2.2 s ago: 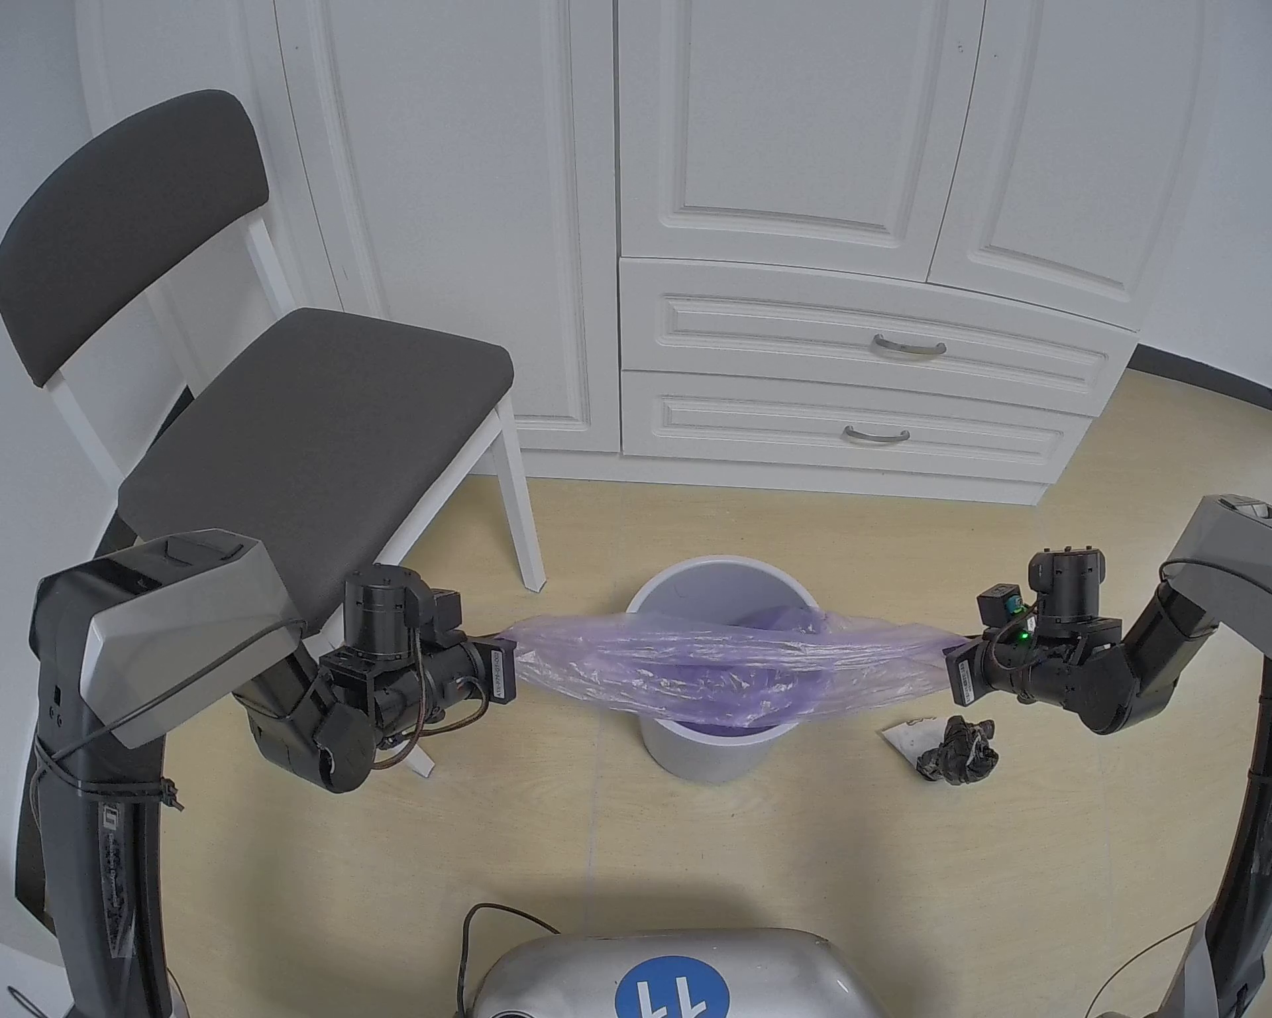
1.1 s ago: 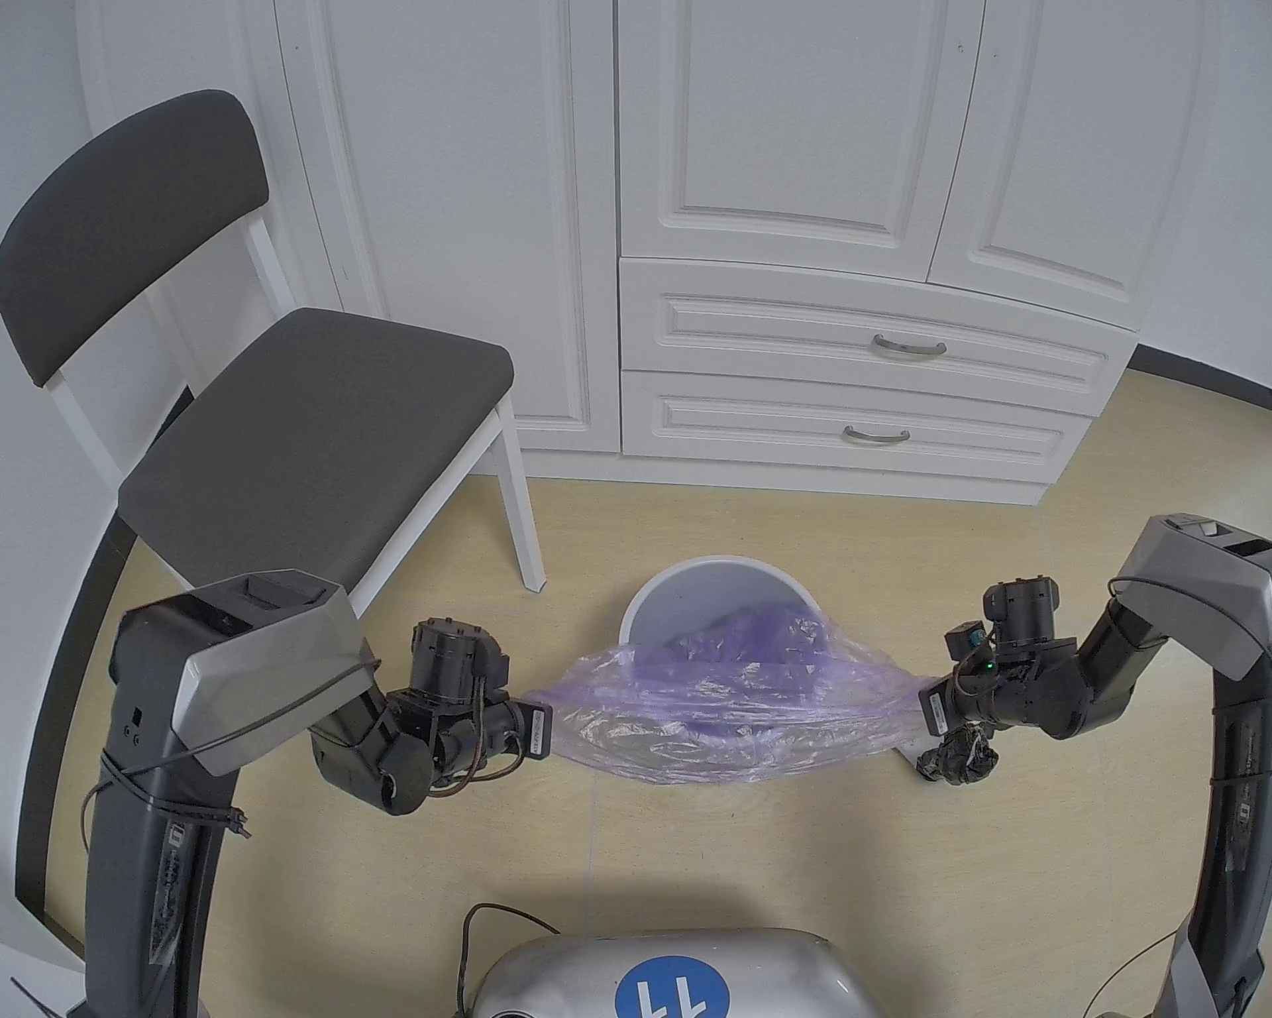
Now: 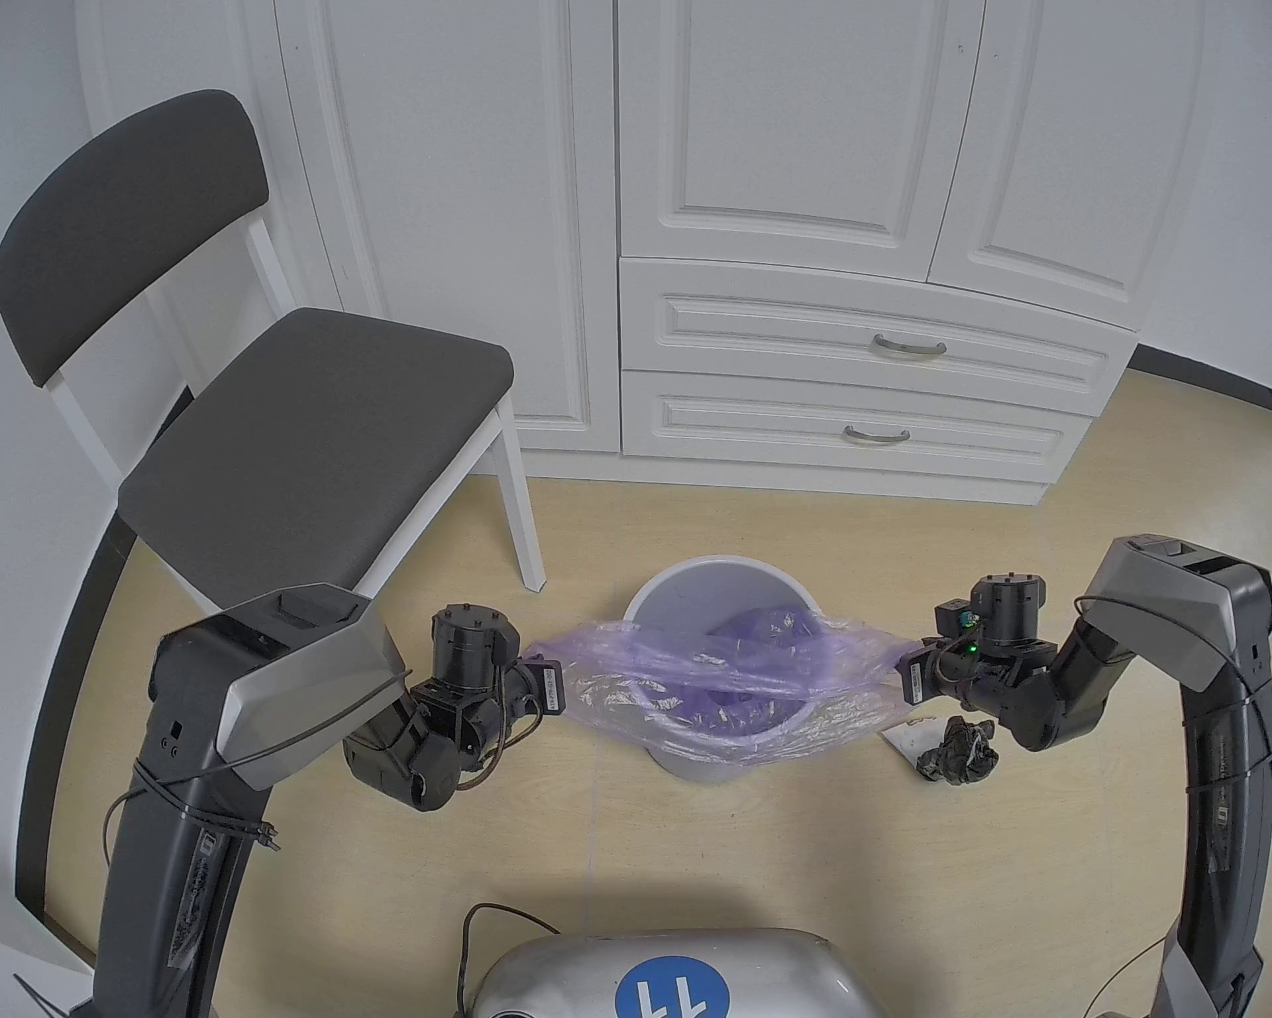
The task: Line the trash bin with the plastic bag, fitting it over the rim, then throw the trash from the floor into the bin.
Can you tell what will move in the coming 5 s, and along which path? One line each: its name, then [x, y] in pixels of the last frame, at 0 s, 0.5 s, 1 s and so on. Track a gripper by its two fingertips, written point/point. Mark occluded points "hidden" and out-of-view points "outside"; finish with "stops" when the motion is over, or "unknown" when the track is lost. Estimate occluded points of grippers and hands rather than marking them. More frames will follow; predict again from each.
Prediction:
purple plastic bag: [727, 686] [731, 685] [735, 683] [739, 682] [733, 684] [721, 682] [719, 680] [719, 679] [717, 668] [722, 638] [721, 628]
robot's left gripper: [534, 657]/[539, 657] [547, 652]/[551, 652] [528, 666]/[532, 666] [531, 662]/[536, 662] [537, 655]/[542, 656] [501, 650]/[583, 652] [501, 649]/[584, 651] [504, 647]/[588, 651] [505, 644]/[589, 649] [504, 635]/[588, 639] [514, 628]/[599, 634]
robot's right gripper: [894, 655]/[924, 643] [908, 648]/[956, 626] [954, 649]/[992, 637] [952, 619]/[993, 605] [853, 618]/[928, 572] [784, 719]/[850, 646] [777, 687]/[848, 626] [783, 647]/[829, 621] [779, 600]/[783, 598] [761, 515]/[765, 514] [770, 492]/[781, 491]

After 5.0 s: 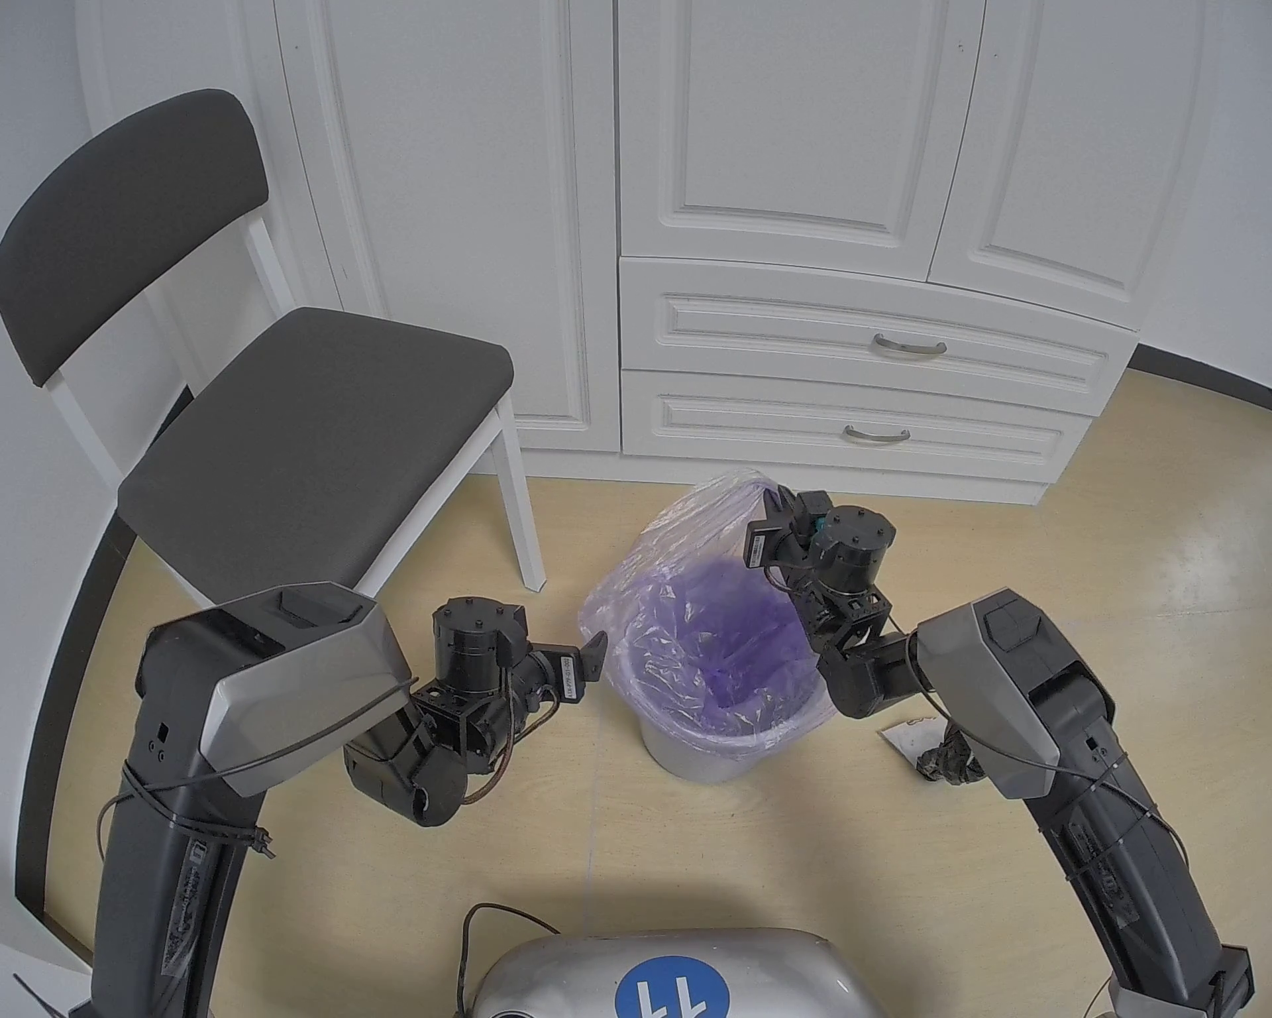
purple plastic bag: [721, 628] [715, 638] [723, 642] [725, 642] [725, 642] [722, 643] [720, 646] [727, 644] [725, 644] [724, 645] [726, 657]
robot's left gripper: [514, 628]/[599, 634] [529, 635]/[616, 643] [559, 625]/[645, 633] [552, 582]/[633, 583] [530, 563]/[609, 554] [522, 577]/[598, 566] [514, 580]/[591, 569] [535, 614]/[618, 615] [535, 623]/[617, 626] [523, 597]/[603, 594] [527, 615]/[604, 613]
robot's right gripper: [770, 492]/[781, 491] [741, 526]/[821, 515] [795, 624]/[875, 620] [818, 564]/[891, 581] [818, 564]/[883, 590] [825, 565]/[884, 595] [823, 579]/[880, 608] [816, 566]/[878, 597] [805, 581]/[869, 608] [809, 565]/[869, 594] [816, 594]/[874, 623]

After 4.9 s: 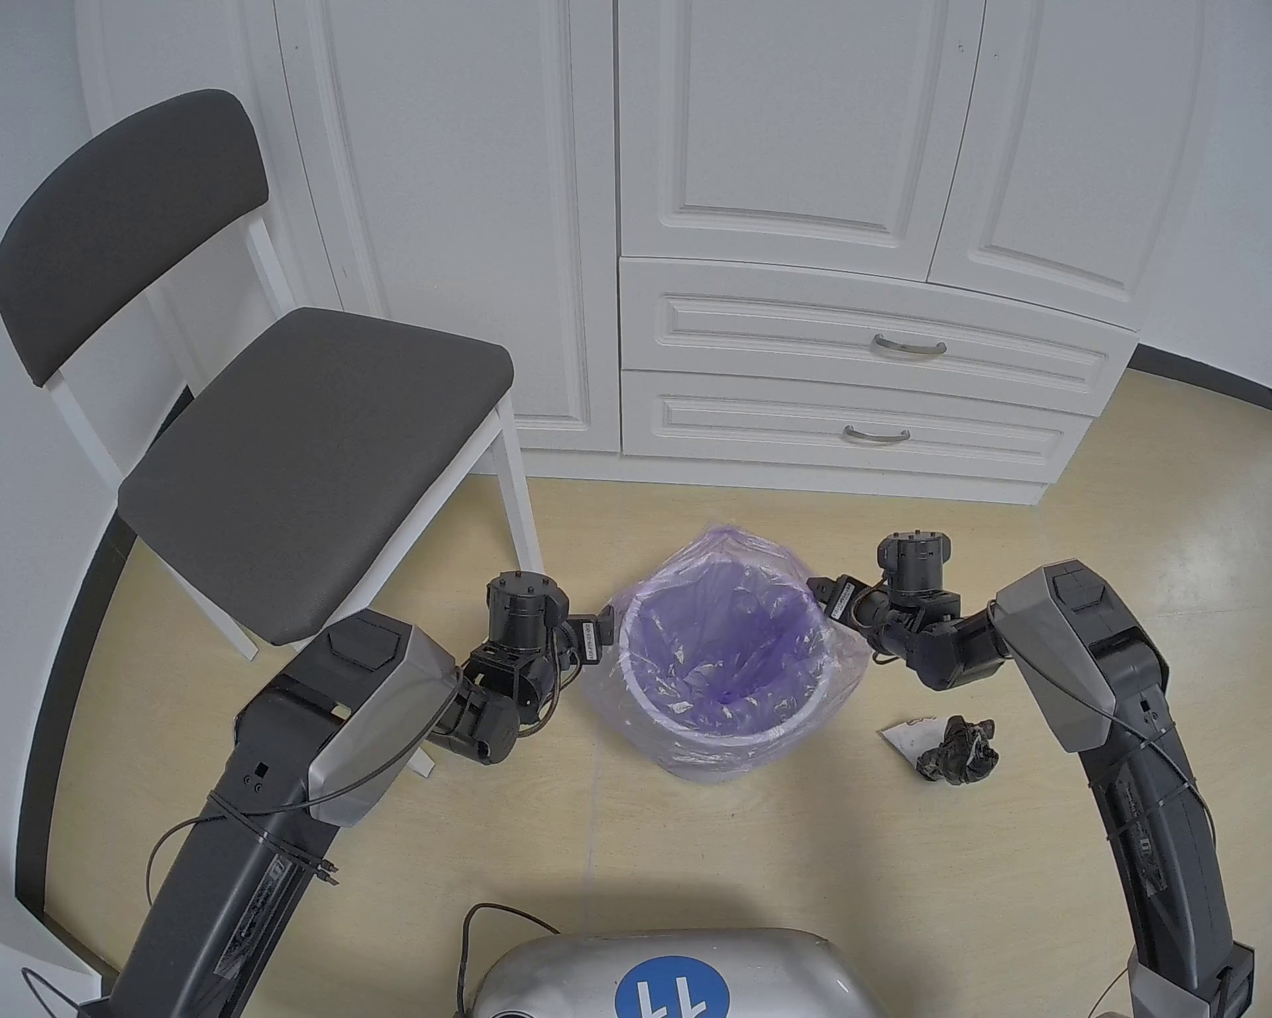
robot's left gripper: [528, 610]/[605, 608] [521, 646]/[598, 647] [512, 668]/[589, 672] [496, 660]/[575, 664] [492, 655]/[573, 660] [494, 648]/[576, 652] [494, 641]/[577, 648] [524, 663]/[604, 673] [551, 648]/[626, 660] [548, 665]/[621, 678] [548, 664]/[621, 676]
robot's right gripper: [814, 585]/[872, 613] [818, 621]/[878, 648] [827, 654]/[891, 675] [858, 625]/[925, 638] [888, 714]/[948, 683] [846, 699]/[908, 670] [820, 680]/[879, 655] [833, 683]/[892, 661] [882, 624]/[941, 607] [842, 654]/[902, 646] [807, 702]/[864, 689]

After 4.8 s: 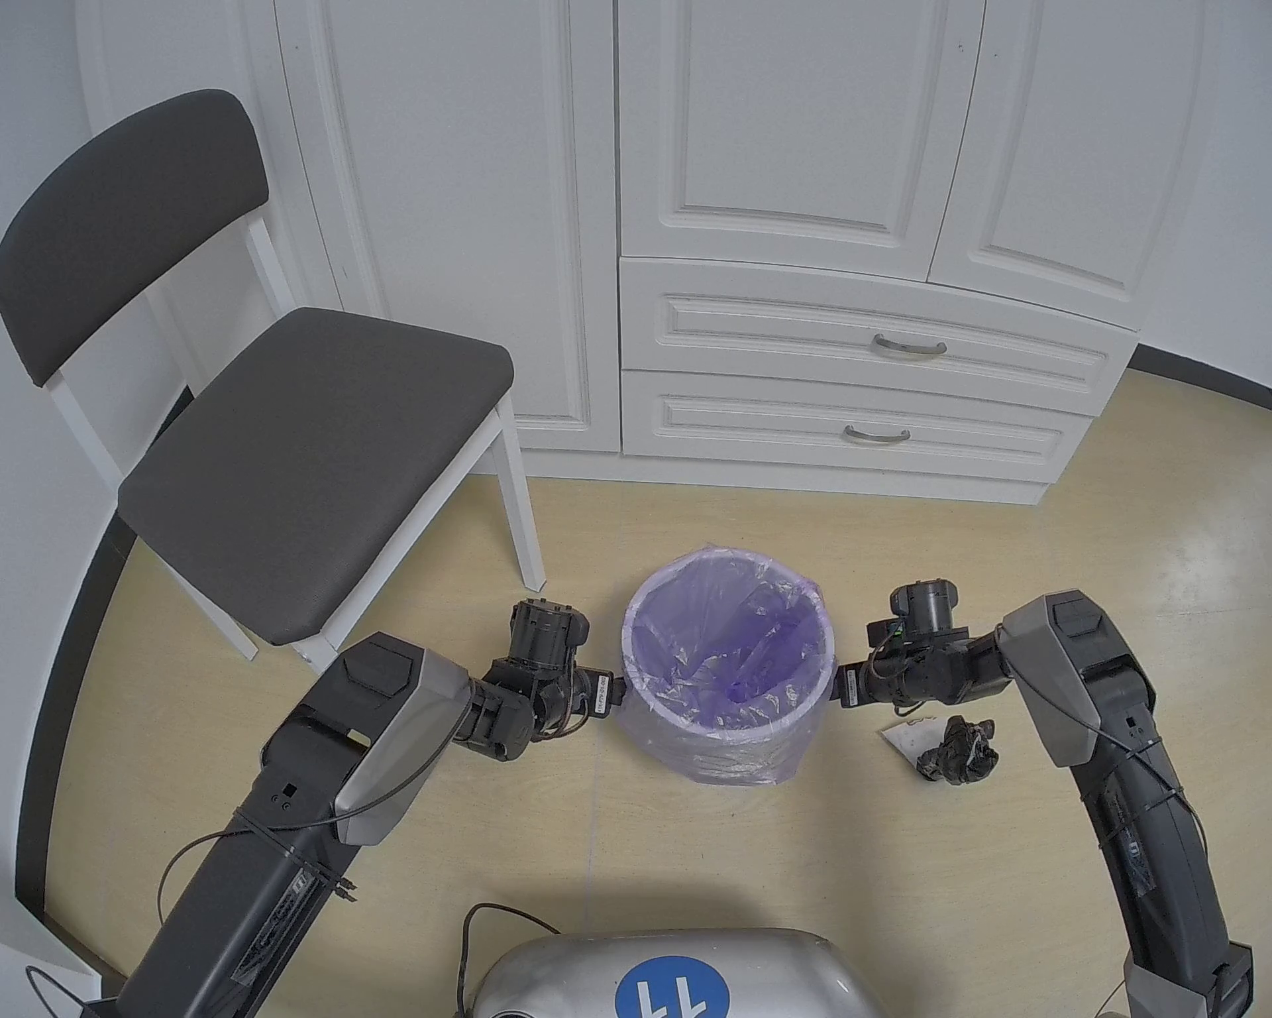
robot's left gripper: [548, 666]/[621, 678] [544, 655]/[618, 666] [509, 687]/[587, 701] [464, 668]/[552, 671] [457, 637]/[546, 635] [453, 615]/[544, 614] [459, 613]/[553, 615] [460, 616]/[555, 619] [461, 618]/[556, 622] [467, 624]/[562, 629] [479, 630]/[578, 649]
robot's right gripper: [812, 688]/[869, 677] [815, 698]/[873, 686] [868, 660]/[925, 639] [780, 608]/[858, 581] [719, 640]/[798, 602] [754, 705]/[821, 653] [766, 719]/[830, 657] [774, 746]/[838, 680] [771, 751]/[835, 682] [779, 746]/[851, 680] [822, 680]/[914, 615]

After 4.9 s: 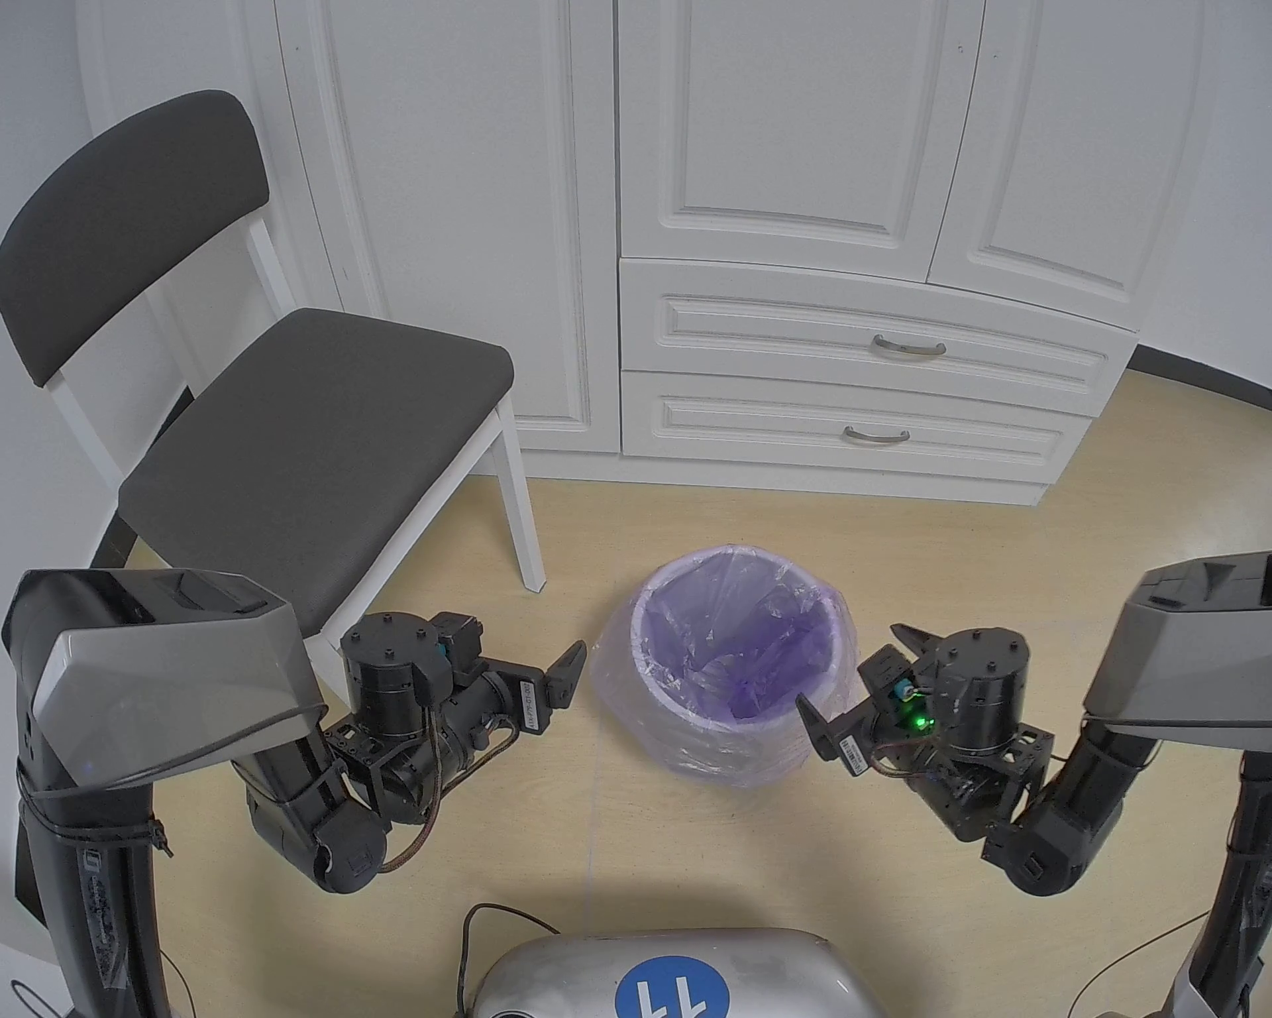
purple plastic bag: [727, 664] [727, 665] [729, 666] [731, 666] [733, 666] [735, 666] [732, 655] [728, 640] [723, 626] stops
white trash bin: [735, 658] [735, 658] [735, 658] [735, 658] [735, 658] [735, 658] [734, 648] [732, 636] [729, 624] stops
crumpled black and white trash: hidden [944, 750] [944, 750] [944, 750] [944, 750] [944, 750] [942, 740] [940, 728] [938, 716] [940, 707] [940, 642]
robot's left gripper: [479, 628]/[577, 644] [486, 659]/[581, 682] [497, 678]/[586, 699] [522, 621]/[603, 640] [538, 651]/[605, 683] [550, 642]/[618, 667] [509, 694]/[581, 723] [475, 670]/[561, 698] [471, 652]/[565, 682] [470, 664]/[567, 700] [457, 662]/[556, 698]
robot's right gripper: [806, 697]/[895, 631] [941, 587]/[1035, 536] [982, 591]/[1066, 561] [1014, 519]/[1089, 514] [994, 559]/[1063, 558] [971, 601]/[1037, 597] [963, 674]/[1027, 667] [961, 704]/[1022, 698] [942, 688]/[1001, 685] [942, 719]/[969, 718] [981, 639]/[985, 639]

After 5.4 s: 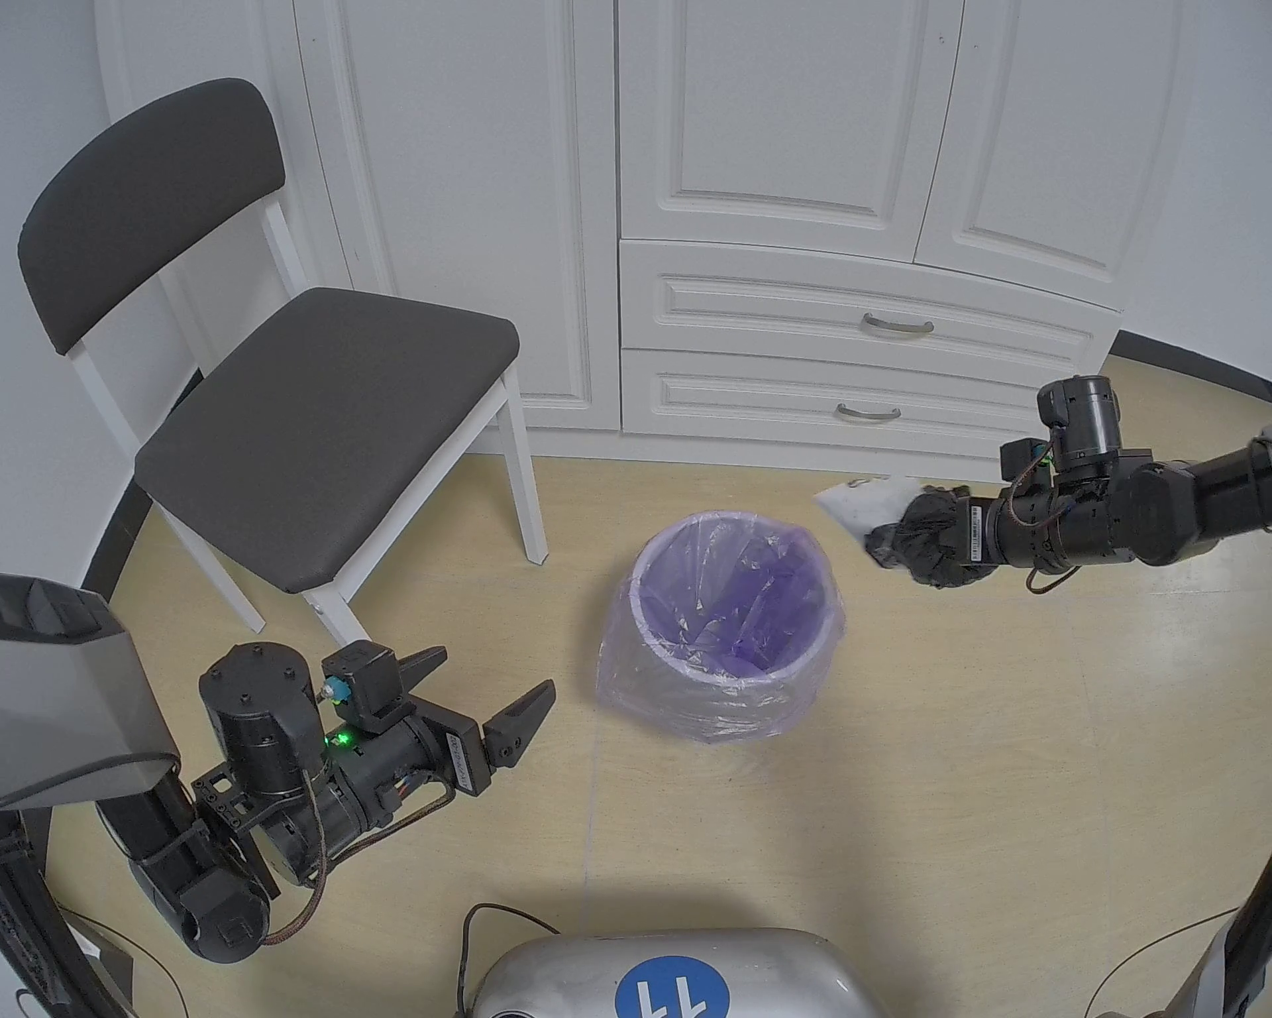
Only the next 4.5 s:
crumpled black and white trash: [910, 531] [834, 546] [759, 562] [742, 585] [740, 609] [739, 630] [738, 643] stops
robot's left gripper: [443, 653]/[546, 685] [430, 629]/[540, 657] [419, 603]/[532, 628] [419, 604]/[531, 630] [417, 611]/[530, 638] [417, 608]/[530, 635] [418, 610]/[530, 637] [415, 609]/[529, 634] [325, 578]/[443, 604] [139, 559]/[247, 570]
robot's right gripper: [948, 538]/[952, 539] [811, 514]/[817, 516] [752, 559]/[756, 562] [768, 614]/[773, 616] [762, 634]/[766, 635] [753, 622]/[768, 628] [721, 591]/[794, 626] [768, 572]/[853, 593] [934, 513]/[1026, 505] [1228, 496]/outside

